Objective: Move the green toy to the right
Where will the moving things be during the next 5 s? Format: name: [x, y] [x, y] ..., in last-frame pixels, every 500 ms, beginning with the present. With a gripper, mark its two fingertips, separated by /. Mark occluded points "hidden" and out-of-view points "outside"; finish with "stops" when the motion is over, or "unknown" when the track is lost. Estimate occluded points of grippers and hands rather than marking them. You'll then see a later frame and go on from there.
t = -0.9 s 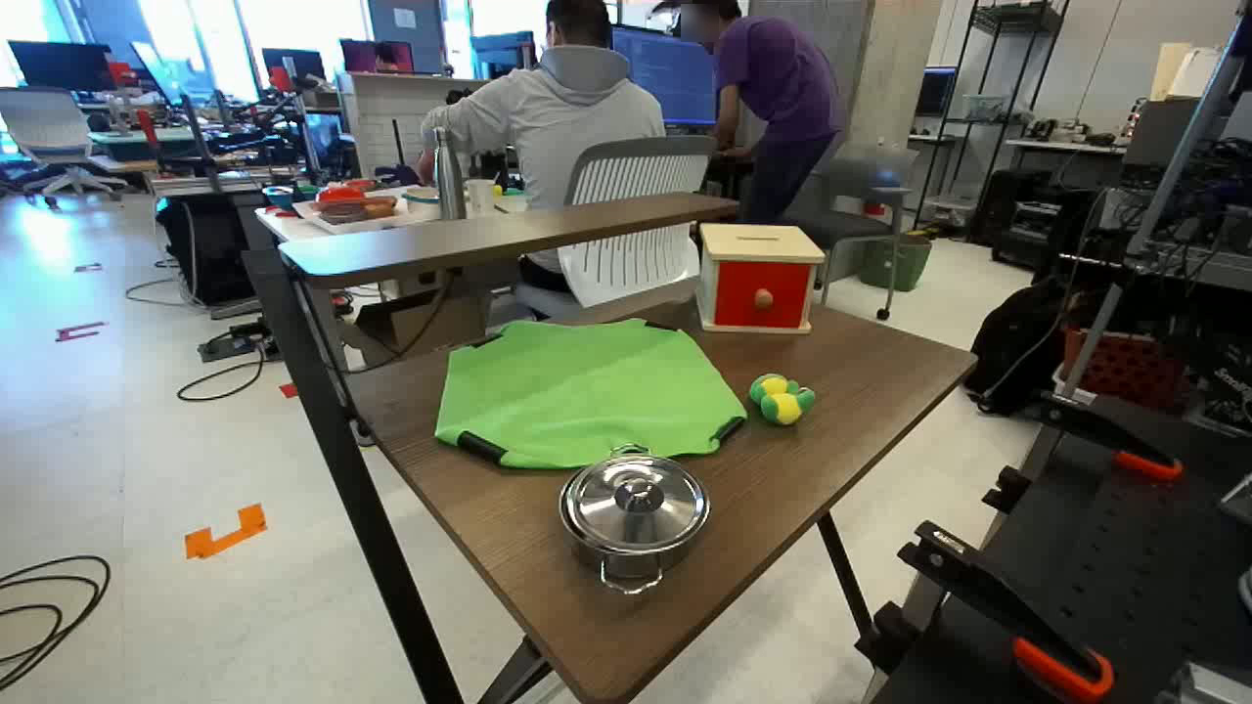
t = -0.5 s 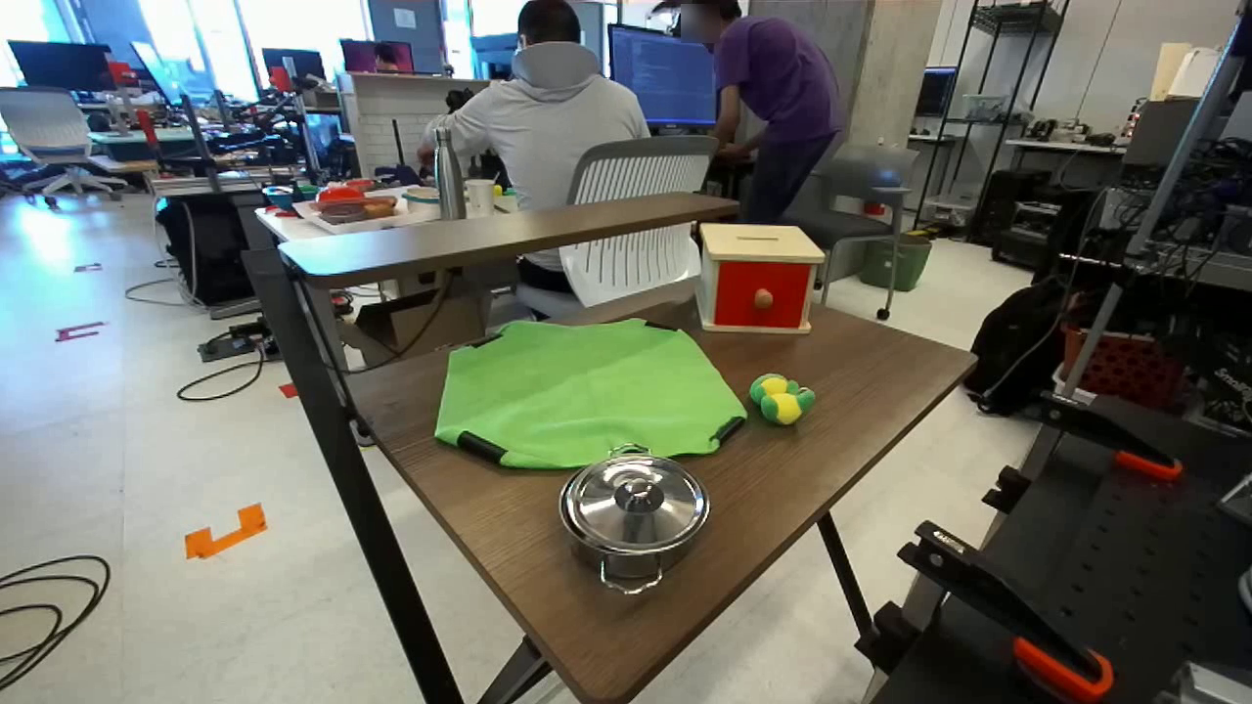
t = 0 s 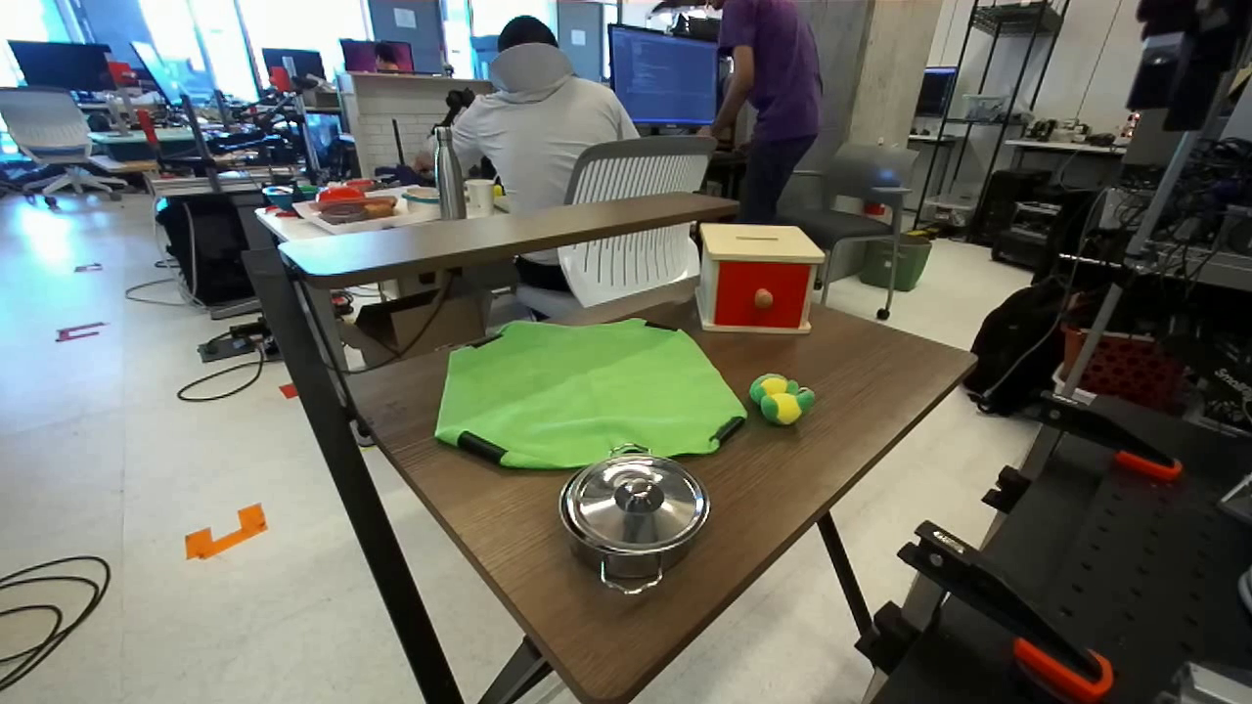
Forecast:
green and yellow plush toy: [780, 399] [780, 399] [780, 399] [780, 399] [780, 399] [780, 399] [780, 399] [779, 399] [786, 392] [844, 339] [886, 294]
gripper: [1185, 130]/[1154, 112] [1022, 200]/[968, 200] [917, 280]/[856, 290] [875, 328]/[815, 344] [841, 355]/[779, 372] [816, 384]/[752, 402] [795, 400]/[756, 411] [771, 398]/[768, 399] [778, 393]/[777, 393] [831, 350]/[830, 350] [898, 276]/[897, 277]

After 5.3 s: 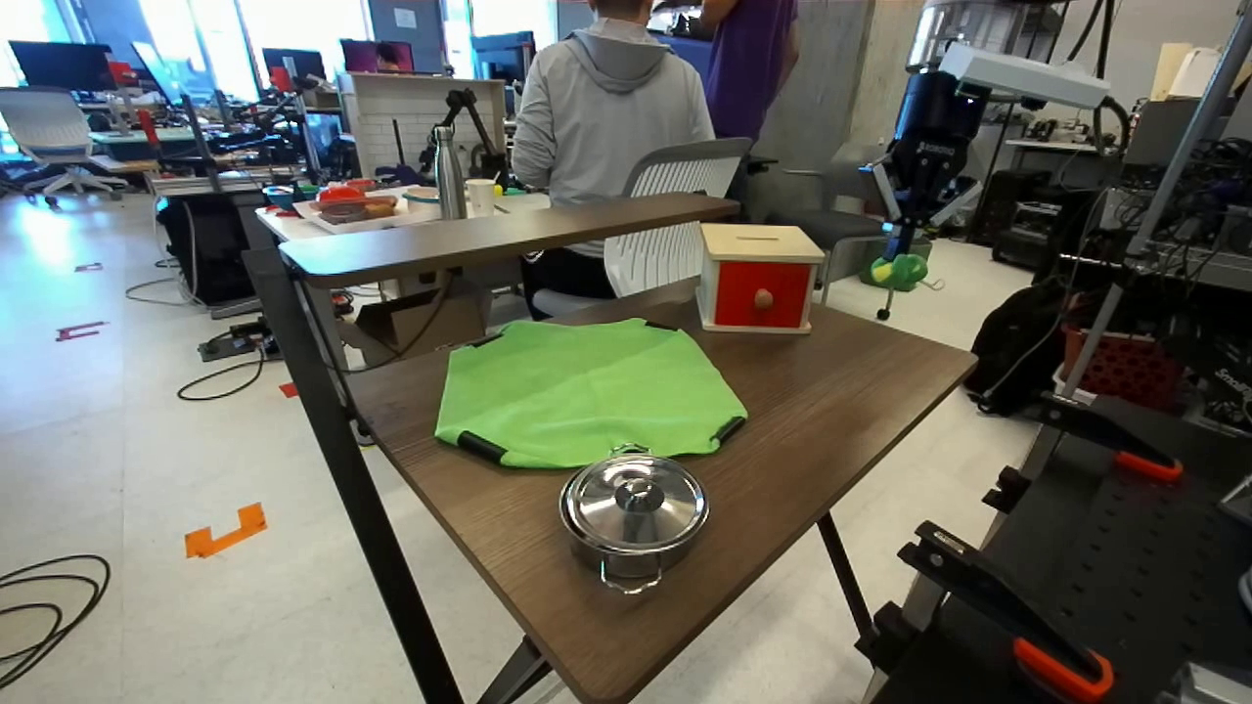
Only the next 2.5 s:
green and yellow plush toy: [898, 272] [898, 307] [899, 319] [900, 330] stops
gripper: [895, 263]/[894, 263] [891, 301]/[890, 301] [908, 313]/[908, 313] [891, 329]/[883, 328] [909, 322]/[861, 316] [963, 291]/[888, 281]

